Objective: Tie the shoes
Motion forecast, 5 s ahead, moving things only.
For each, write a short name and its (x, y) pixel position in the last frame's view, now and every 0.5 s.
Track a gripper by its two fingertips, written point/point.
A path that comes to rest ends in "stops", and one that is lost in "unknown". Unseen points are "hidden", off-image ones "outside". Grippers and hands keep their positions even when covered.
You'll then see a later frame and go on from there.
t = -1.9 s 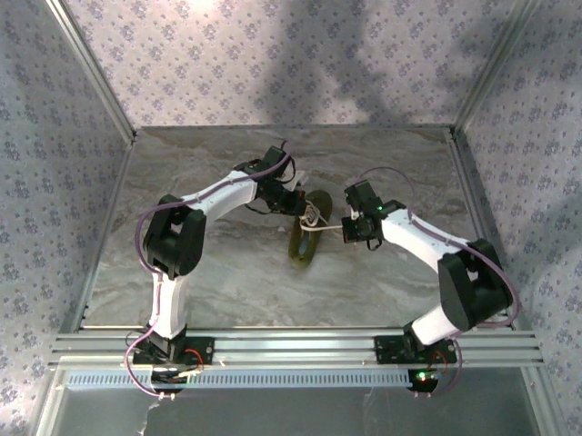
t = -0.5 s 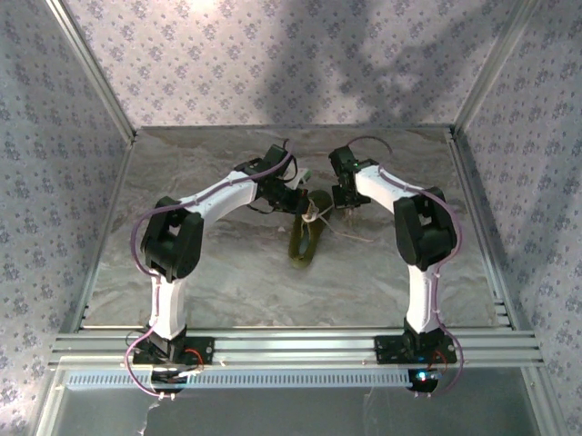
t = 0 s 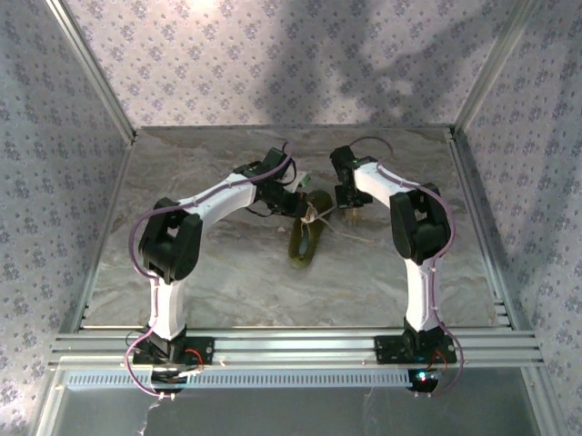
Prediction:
cream shoelace: (324, 222) (324, 222) (325, 223) (317, 223) (311, 223) stops
robot's right gripper: (354, 203)/(355, 203) (360, 203)/(361, 203) (354, 202)/(364, 201) (322, 210)/(333, 210) (303, 221)/(314, 221) (313, 220)/(315, 220) (324, 232)/(325, 232) (327, 220)/(338, 220) (322, 224)/(329, 223) (319, 222)/(326, 221) (321, 222)/(322, 222)

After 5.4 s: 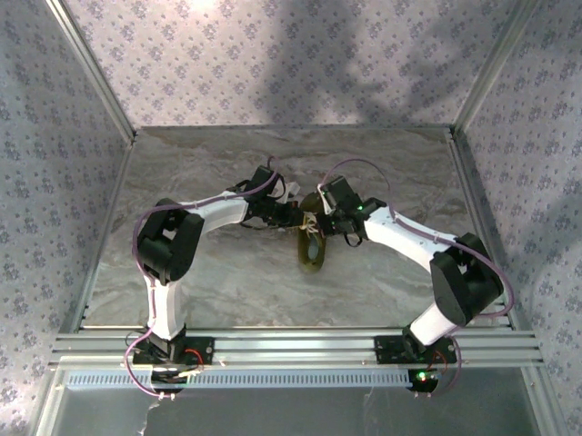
robot's right gripper: (325, 222)/(325, 222) (332, 224)/(333, 224) (326, 233)/(332, 232) (327, 222)/(340, 221) (327, 222)/(327, 222) (324, 224)/(324, 224) stops

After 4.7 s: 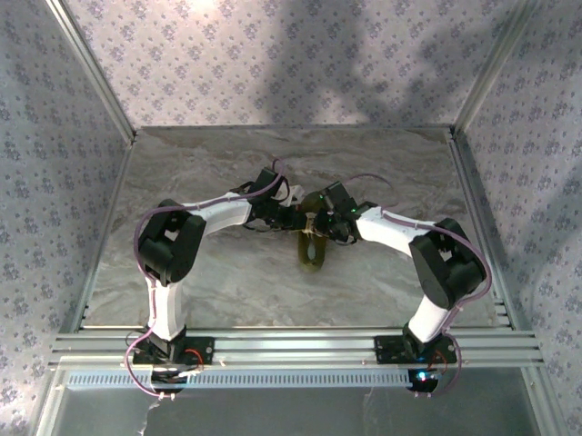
robot's right gripper: (319, 227)/(322, 229) (322, 225)/(322, 225) (323, 220)/(323, 220) (324, 226)/(325, 226) (326, 226)/(327, 226) (321, 224)/(325, 225) (319, 225)/(326, 227) (317, 224)/(324, 227) (318, 224)/(320, 225) (319, 217)/(320, 217) (323, 227)/(323, 227)

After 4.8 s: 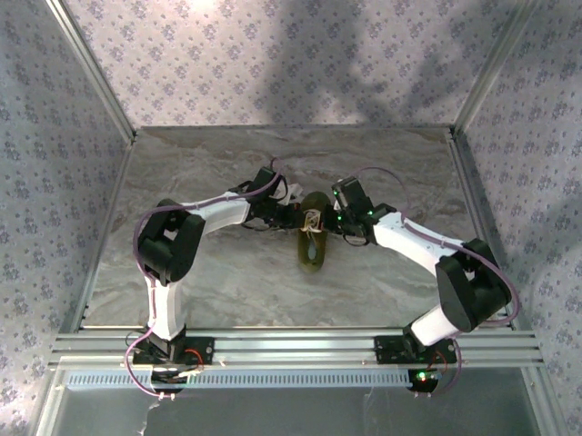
robot's right gripper: (322, 221)/(322, 221) (322, 229)/(322, 229) (321, 222)/(321, 222) (334, 225)/(343, 226) (328, 227)/(338, 227) (328, 229)/(333, 230) (331, 226)/(331, 226) (337, 231)/(338, 231) (326, 240)/(335, 240) (316, 230)/(323, 228) (314, 229)/(321, 227)

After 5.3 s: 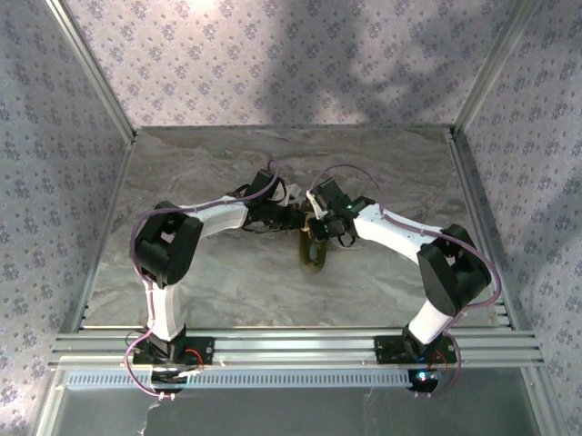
robot's right gripper: (316, 230)/(318, 229) (317, 227)/(317, 226) (312, 230)/(316, 229) (314, 228)/(318, 227) (314, 231)/(318, 230) (316, 229)/(316, 229) (313, 229)/(313, 229) (312, 229)/(312, 229) (319, 220)/(319, 220) (311, 228)/(312, 228) (307, 239)/(310, 238)

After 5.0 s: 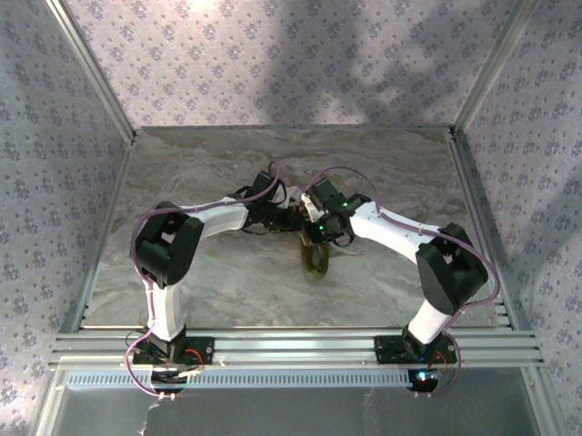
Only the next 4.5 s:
robot's left gripper: (307, 228)/(307, 228) (307, 230)/(307, 230) (307, 231)/(307, 231) (307, 231)/(307, 231) (307, 231)/(307, 231) (307, 231)/(307, 231) (306, 229)/(306, 229) (300, 227)/(300, 227) (298, 225)/(298, 225) (294, 221)/(294, 221)
robot's right gripper: (307, 239)/(310, 238) (312, 231)/(316, 229) (316, 232)/(319, 231) (314, 237)/(319, 234) (314, 240)/(320, 237) (315, 242)/(316, 241) (318, 230)/(319, 230) (331, 230)/(331, 230) (345, 227)/(345, 227) (350, 229)/(351, 229)

